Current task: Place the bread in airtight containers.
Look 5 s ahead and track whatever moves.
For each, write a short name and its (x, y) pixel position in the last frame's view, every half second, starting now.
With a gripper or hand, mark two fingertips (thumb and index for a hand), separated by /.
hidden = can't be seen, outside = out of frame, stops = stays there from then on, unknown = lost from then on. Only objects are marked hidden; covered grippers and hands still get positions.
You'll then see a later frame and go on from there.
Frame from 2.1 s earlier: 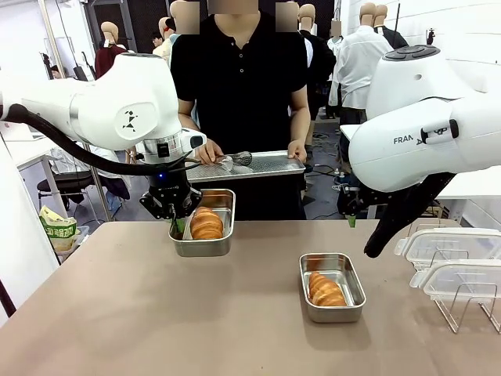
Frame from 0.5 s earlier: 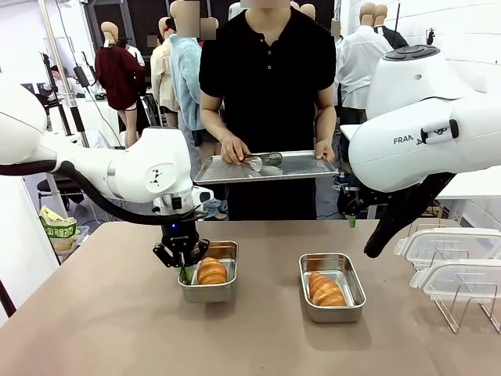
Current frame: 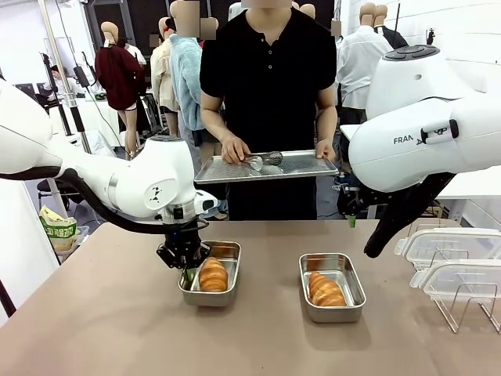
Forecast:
stainless steel container: (211, 273) (214, 274) (216, 279) (216, 284) stops
golden croissant: (213, 276) (217, 277) (219, 282) (220, 287) (221, 288) stops
flat metal tray: (266, 167) (267, 167) (268, 166) (268, 167) (267, 167) (267, 166) (266, 165) (267, 166) (273, 166) (280, 165) hidden
hand on the left: (250, 154)/(243, 161) (250, 154)/(244, 161) (251, 154)/(245, 161) (251, 154)/(245, 161) (251, 154)/(244, 161) (251, 154)/(244, 161) (250, 153)/(244, 160) (250, 153)/(244, 160) (253, 151)/(245, 158) (268, 148)/(259, 155) (331, 155)/(330, 163)
hand on the right: (319, 157)/(326, 163) (319, 157)/(327, 163) (319, 157)/(327, 162) (319, 157)/(327, 163) (319, 157)/(327, 163) (319, 157)/(327, 162) (319, 156)/(327, 162) (319, 156)/(326, 162) (323, 156)/(331, 161) (333, 152)/(342, 156) (353, 137)/(360, 143)
robot's left gripper: (191, 279)/(189, 279) (194, 281)/(193, 281) (197, 287)/(195, 287) (196, 292)/(194, 292) (199, 293)/(188, 294) (207, 288)/(179, 290) (210, 283)/(174, 285) (210, 284)/(175, 286) (210, 284)/(175, 286) (210, 284)/(175, 286) (214, 272)/(178, 275)

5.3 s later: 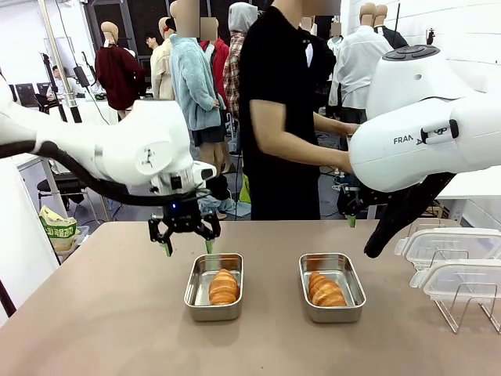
hand on the left: (368, 160)/(372, 168) (366, 169)/(368, 177) (364, 177)/(364, 186) (323, 198)/(318, 208) (250, 208)/(246, 217) (222, 212)/(219, 221) (229, 215)/(226, 223) (236, 217)/(232, 224) stops
hand on the right: (365, 128)/(371, 135) outside outside outside (326, 205)/(332, 208) (325, 210)/(330, 214) (329, 214)/(333, 219) stops
robot's left gripper: (210, 252)/(173, 254) (207, 225)/(169, 226) stops
robot's right gripper: (394, 223)/(352, 225) (394, 223)/(352, 225) (394, 222)/(352, 225) (394, 222)/(352, 225) (394, 222)/(352, 225) (394, 222)/(352, 225) (394, 222)/(352, 225) (394, 222)/(352, 225) (395, 220)/(353, 224) (414, 214)/(375, 226) (420, 204)/(410, 229)

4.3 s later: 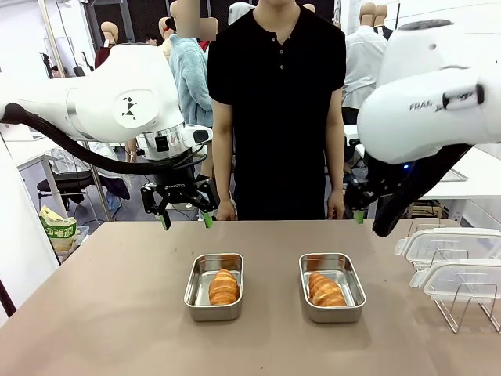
robot's right gripper: (400, 213)/(359, 221) (424, 210)/(401, 232) (426, 216)/(419, 237) (425, 215)/(420, 236) (445, 232)/(467, 255) (483, 241)/outside (475, 245)/outside (469, 249)/(499, 278) (462, 254)/(492, 281) (465, 260)/(494, 287) (463, 267)/(486, 289)

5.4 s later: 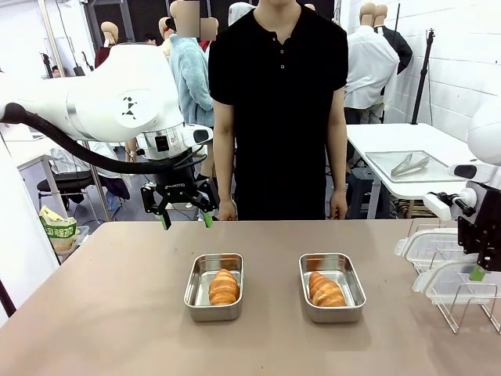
clear plastic lid: (470, 281) (470, 280) (470, 269) (475, 255) (479, 240) (451, 203) (386, 167) (360, 154) (343, 146) (335, 143) (335, 143)
hand on the left: (236, 217)/(232, 224) (236, 217)/(233, 224) (237, 217)/(233, 224) (238, 217)/(234, 224) (238, 217)/(234, 224) (238, 217)/(234, 224) (237, 217)/(233, 224) (236, 217)/(232, 224) (235, 216)/(231, 223) (242, 208)/(240, 215) (261, 186)/(263, 195)
hand on the right: (331, 217)/(338, 220) (331, 217)/(338, 220) (330, 217)/(337, 220) (330, 217)/(337, 220) (330, 217)/(337, 220) (330, 217)/(337, 220) (330, 217)/(337, 220) (331, 217)/(338, 220) (331, 216)/(338, 220) (335, 203)/(341, 212) (344, 171)/(347, 192)
robot's right gripper: (467, 275)/(474, 282) (468, 273)/(470, 276) (470, 263)/(472, 266) (478, 247)/(480, 249) (484, 229)/(486, 231) (456, 195)/(459, 197) (378, 158)/(381, 160) (337, 143)/(340, 145) (332, 138)/(335, 140) stops

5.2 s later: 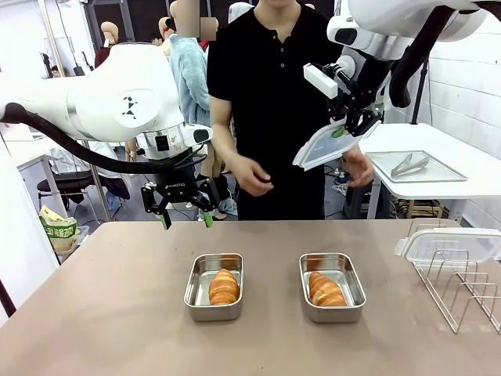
clear plastic lid: (335, 143) (335, 143) (335, 143) (335, 144) (333, 146) (330, 148) (328, 149) stops
hand on the left: (269, 178)/(272, 186) (297, 157)/(312, 176) (297, 159)/(313, 169) (296, 159)/(312, 170) (294, 161)/(311, 172) (291, 163)/(308, 173) (289, 164)/(306, 175) (288, 165)/(305, 176) stops
hand on the right: (348, 157)/(350, 184) (359, 141)/(347, 160) (356, 137)/(348, 146) (356, 137)/(348, 147) (355, 139)/(346, 149) (352, 141)/(343, 151) (350, 142)/(341, 153) stops
robot's right gripper: (332, 138)/(335, 140) (332, 138)/(335, 140) (332, 138)/(335, 140) (332, 138)/(334, 140) (327, 137)/(335, 144) (321, 126)/(344, 145) (320, 119)/(348, 143) stops

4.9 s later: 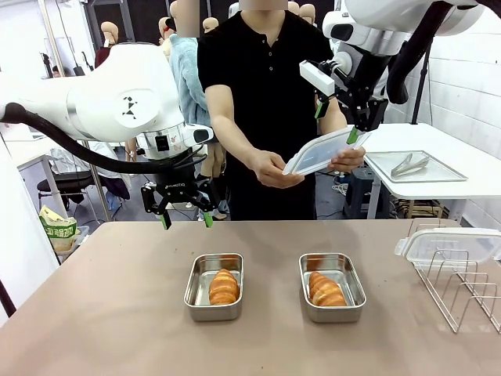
clear plastic lid: (326, 151) (325, 152) (308, 196) (323, 251) (327, 265) (332, 278) stops
hand on the left: (287, 167)/(304, 178) (286, 168)/(302, 179) (283, 199)/(290, 208) (299, 249)/(283, 261) (303, 262)/(290, 274) (306, 275)/(296, 287) (312, 280)/(305, 292) (337, 293)/(336, 313) (282, 254)/(281, 269) (222, 212)/(219, 221) (219, 211)/(217, 219)
hand on the right: (348, 144)/(338, 155) (348, 145)/(337, 157) (330, 183)/(332, 204) (346, 240)/(365, 252) (350, 256)/(365, 265) (355, 272)/(365, 279) (353, 273)/(360, 279) (346, 262)/(343, 268) (332, 236)/(331, 240) (317, 211)/(322, 216) (315, 211)/(319, 217)

